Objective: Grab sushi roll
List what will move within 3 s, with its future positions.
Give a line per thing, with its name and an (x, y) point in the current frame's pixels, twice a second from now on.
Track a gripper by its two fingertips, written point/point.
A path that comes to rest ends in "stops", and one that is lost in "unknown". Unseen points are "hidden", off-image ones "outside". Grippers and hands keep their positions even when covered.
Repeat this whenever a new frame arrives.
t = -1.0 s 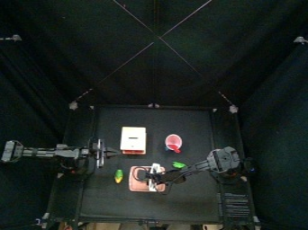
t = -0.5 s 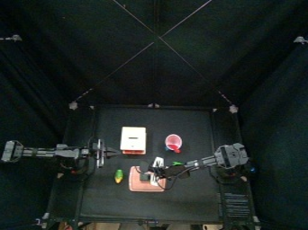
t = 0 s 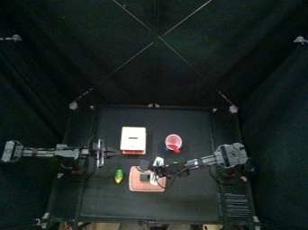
robot's right gripper: (147, 177)/(149, 166) (145, 179)/(147, 169) (144, 183)/(146, 172) stops

